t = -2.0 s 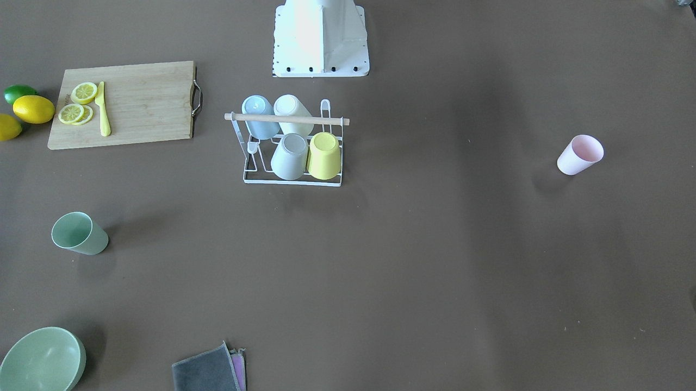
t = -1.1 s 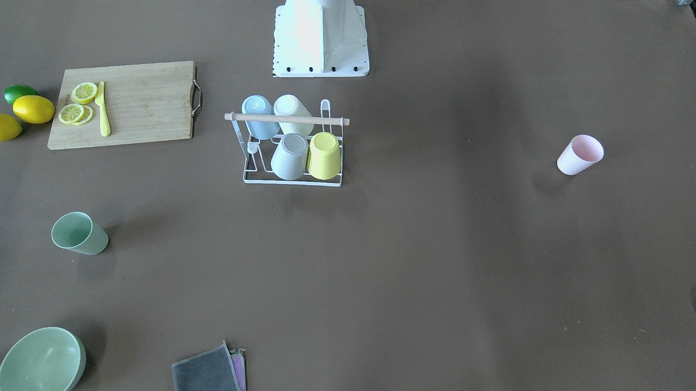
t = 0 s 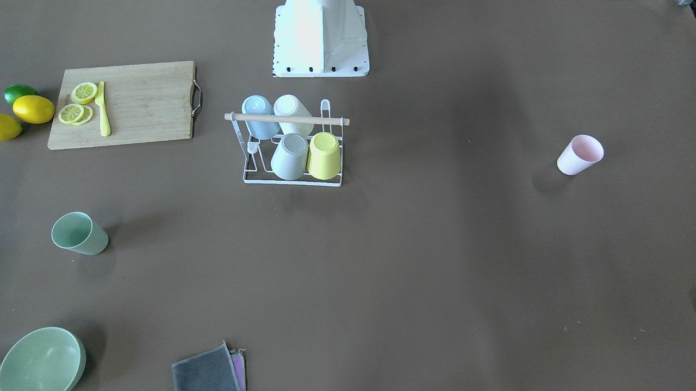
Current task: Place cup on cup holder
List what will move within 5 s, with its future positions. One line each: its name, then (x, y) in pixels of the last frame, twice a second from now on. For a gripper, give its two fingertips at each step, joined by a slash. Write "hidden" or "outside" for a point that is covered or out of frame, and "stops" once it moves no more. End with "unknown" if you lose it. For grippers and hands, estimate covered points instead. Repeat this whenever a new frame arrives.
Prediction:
robot's left gripper: outside outside outside outside outside/(669, 156) (670, 182)/(620, 162) (635, 177)/(595, 153) (600, 174)/(576, 144) (582, 176)/(567, 143) stops
robot's right gripper: outside outside outside outside outside outside outside outside outside (21, 209)/outside (66, 205)/(13, 230)

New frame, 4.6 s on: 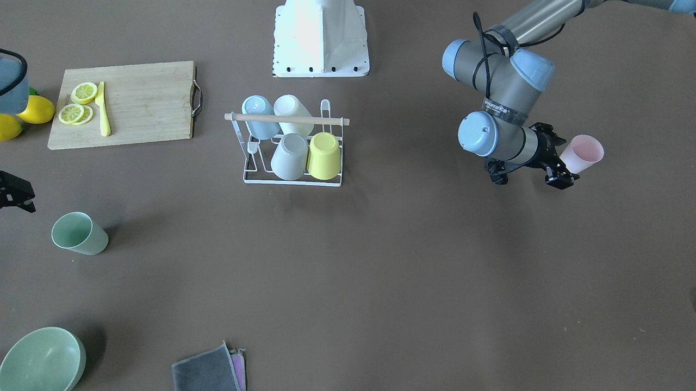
pink cup: (580, 154) (582, 155) (585, 156) (588, 156) (590, 154) (596, 153) (603, 152) (614, 154) (617, 157) (609, 164) (601, 171)
robot's left gripper: (575, 177)/(564, 144) (581, 174)/(566, 143) (584, 179)/(569, 149) (590, 178)/(575, 149) (596, 175)/(580, 146) (601, 173)/(586, 144) (612, 171)/(596, 144) (623, 164)/(609, 144) (633, 164)/(616, 144) (626, 177)/(604, 157) (606, 173)/(584, 152)
robot's right gripper: (33, 209)/outside (73, 206)/(20, 231) (83, 224)/(33, 252) (99, 233)/(54, 264) (112, 222)/(69, 252) (118, 217)/(81, 250) (115, 216)/(83, 251) (116, 217)/(88, 253) (116, 215)/(90, 252) (108, 213)/(84, 251) (103, 214)/(80, 251)

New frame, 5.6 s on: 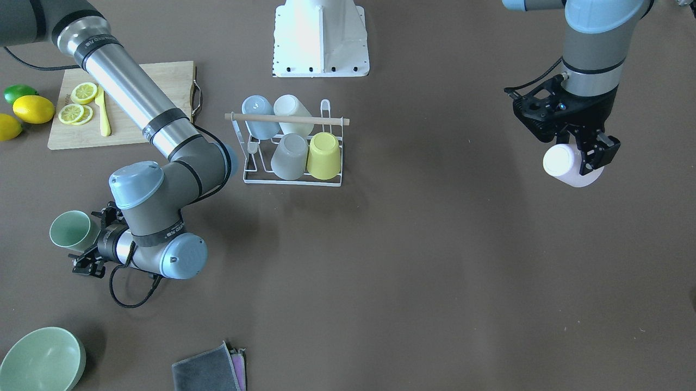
pink cup: (572, 165) (532, 163) (493, 161) (445, 128) (396, 88) (360, 67) (342, 76) (324, 84) (327, 101) (331, 116) (331, 116)
mint green cup: (77, 232) (76, 232) (75, 232) (72, 228) (68, 222) (84, 214) (129, 203) (174, 193) (194, 173) (212, 153) (231, 147)
robot's left gripper: (578, 174)/(557, 152) (542, 183)/(522, 161) (501, 173)/(486, 149) (451, 141)/(441, 117) (398, 97)/(393, 73) (361, 78)/(358, 53) (336, 95)/(332, 71) (329, 97)/(326, 74) (332, 105)/(328, 82) (336, 116)/(330, 87) (345, 115)/(337, 83)
robot's right gripper: (94, 216)/(74, 254) (90, 215)/(70, 253) (86, 216)/(68, 252) (81, 219)/(67, 249) (79, 214)/(64, 244) (93, 201)/(75, 232) (140, 200)/(123, 234) (180, 176)/(161, 209) (196, 166)/(178, 199) (223, 142)/(208, 175) (240, 139)/(228, 171)

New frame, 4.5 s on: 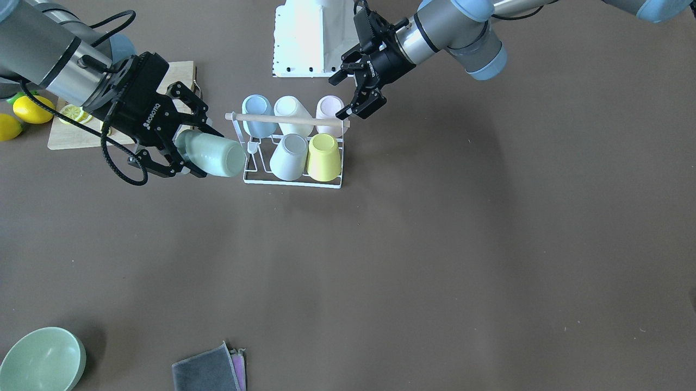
mint green cup: (211, 153) (230, 148) (244, 143) (249, 139) (252, 135) (248, 134) (245, 132) (245, 138) (248, 151) stops
robot's left gripper: (336, 116)/(330, 88) (343, 116)/(336, 83) (385, 125)/(370, 93) (438, 157)/(412, 126) (504, 181)/(468, 156) (551, 196)/(510, 177) (569, 200)/(526, 183) (605, 196)/(557, 184) (657, 193)/(604, 186) outside/(669, 178) outside
robot's right gripper: (222, 143)/(206, 176) (239, 139)/(227, 171) (261, 131)/(250, 161) (261, 127)/(251, 157) (265, 126)/(255, 155) (264, 124)/(255, 153) (260, 123)/(251, 152) (252, 114)/(239, 154) (242, 111)/(229, 151) (205, 127)/(191, 169) (137, 160)/(118, 200)

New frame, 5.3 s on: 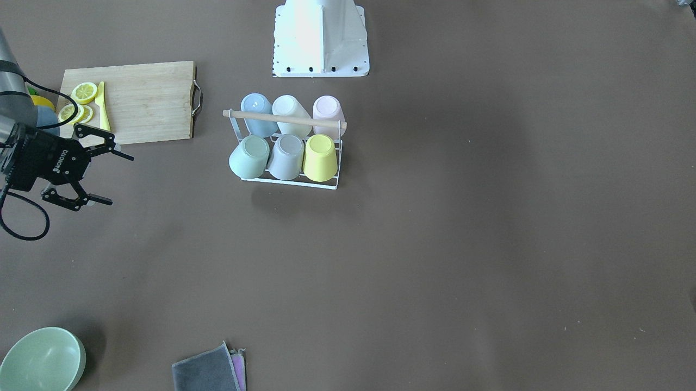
robot's right gripper: (103, 178)/(79, 213) (41, 212)/(4, 233) outside outside outside outside outside outside outside outside outside

